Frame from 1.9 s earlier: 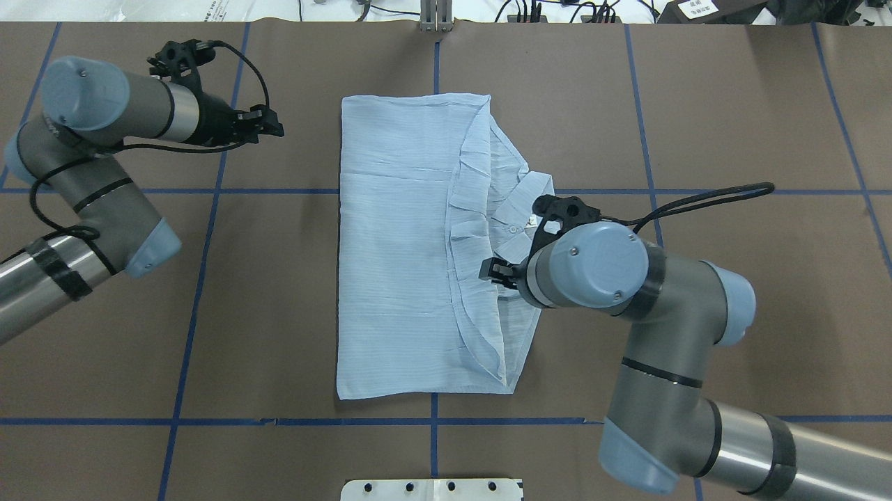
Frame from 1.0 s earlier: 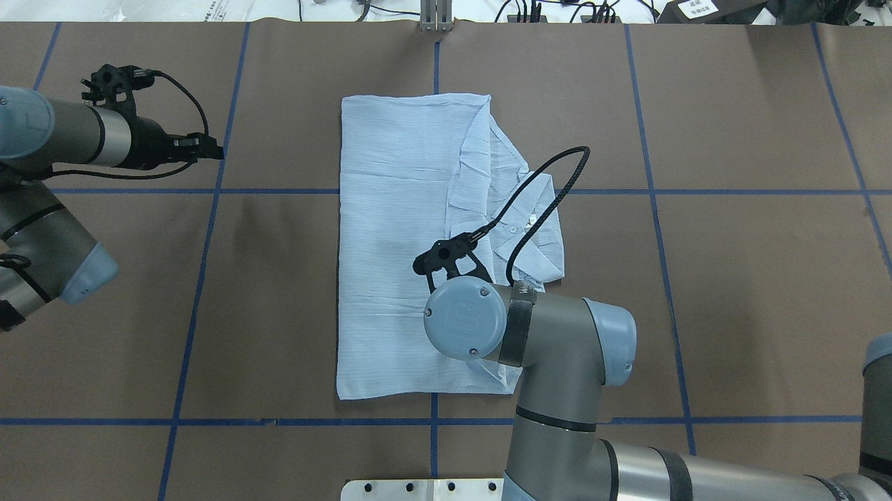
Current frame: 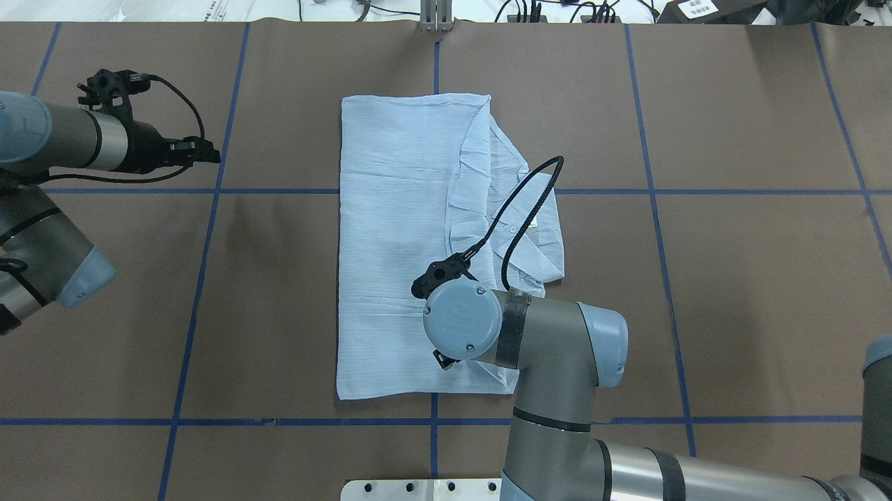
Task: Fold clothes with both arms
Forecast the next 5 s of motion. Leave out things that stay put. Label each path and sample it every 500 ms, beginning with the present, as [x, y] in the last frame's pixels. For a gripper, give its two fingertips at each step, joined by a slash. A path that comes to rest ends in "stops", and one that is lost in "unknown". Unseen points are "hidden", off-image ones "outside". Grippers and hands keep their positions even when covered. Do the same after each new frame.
robot's right gripper: [463, 352]/[508, 321] [477, 354]/[520, 324] [529, 348]/[572, 317] [573, 355]/[617, 323] [532, 324]/[578, 295] [492, 297]/[537, 270] [505, 266]/[549, 241] [556, 244]/[599, 218] [548, 253]/[598, 235] [496, 318]/[549, 335] [485, 349]/[519, 391]

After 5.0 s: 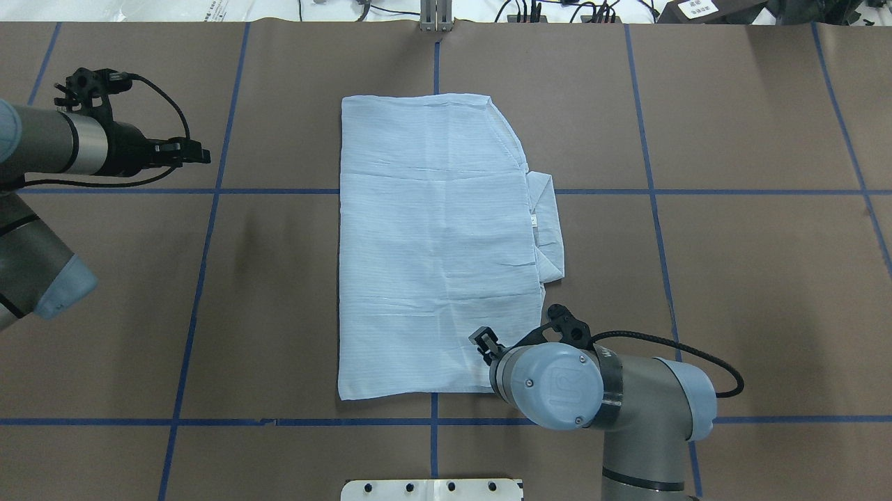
robot's left gripper: [183, 161]/[209, 158] [180, 162]/[206, 159] [180, 162]/[206, 159] [180, 162]/[206, 159] [188, 168]/[214, 161] [251, 232]/[273, 212] [315, 342]/[337, 320] [338, 393]/[362, 371] [341, 396]/[363, 376] [354, 388]/[354, 387] [354, 343]/[354, 342]
robot's right gripper: [485, 349]/[519, 391] [487, 350]/[515, 394] [489, 354]/[514, 393] [497, 371]/[499, 375] [497, 369]/[497, 370] [499, 369]/[499, 370] [497, 369]/[498, 370] [497, 370]/[497, 370] [496, 369]/[497, 370] [495, 369]/[495, 370] [494, 333]/[495, 334]

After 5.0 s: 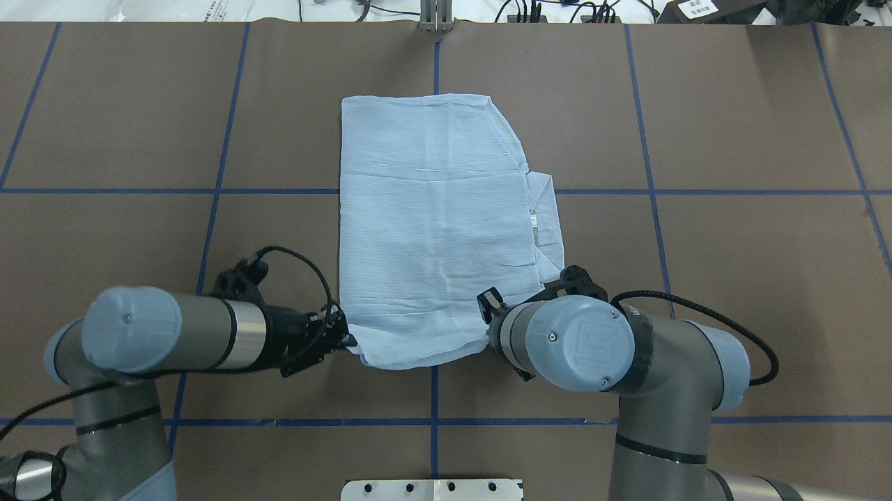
light blue shirt: [439, 230] [439, 200] [439, 186] [439, 178] [439, 170] stops
robot's left gripper: [354, 343]/[354, 342] [344, 222]/[344, 222] [346, 163]/[346, 163] [349, 128]/[350, 128] [355, 107]/[355, 107] [352, 102]/[352, 101] [350, 100]/[350, 99] [332, 103]/[347, 93] [314, 98]/[338, 83] [252, 112]/[278, 105] [117, 91]/[144, 95]
robot's right gripper: [494, 333]/[495, 334] [494, 254]/[495, 255] [483, 184]/[483, 185] [477, 133]/[478, 134] [481, 118]/[481, 119] [481, 117]/[482, 117] [478, 113]/[479, 115] [461, 95]/[481, 115] [461, 75]/[497, 106] [511, 111]/[555, 135] [629, 136]/[682, 147]

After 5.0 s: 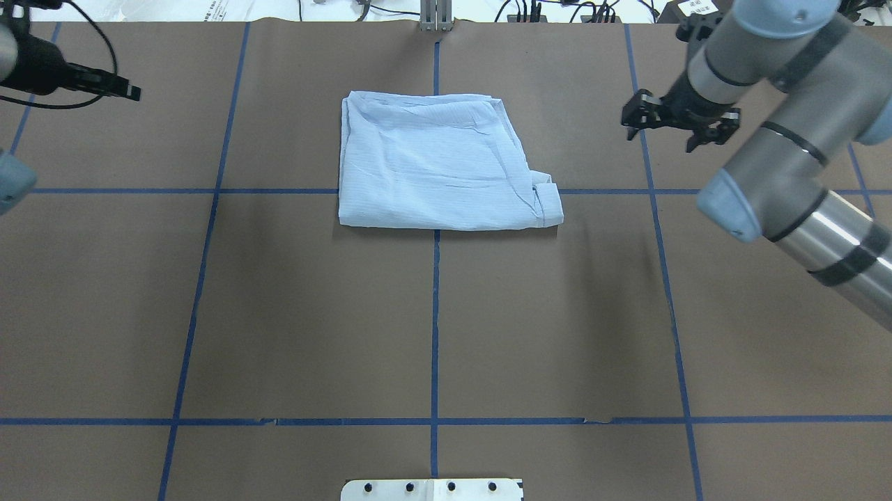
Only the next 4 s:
robot's left gripper: [117, 91]/[144, 95] outside/[0, 89] outside outside outside outside outside outside outside
robot's right gripper: [629, 136]/[682, 147] [786, 169]/[847, 169] [873, 203]/outside [891, 215]/outside outside outside outside outside outside

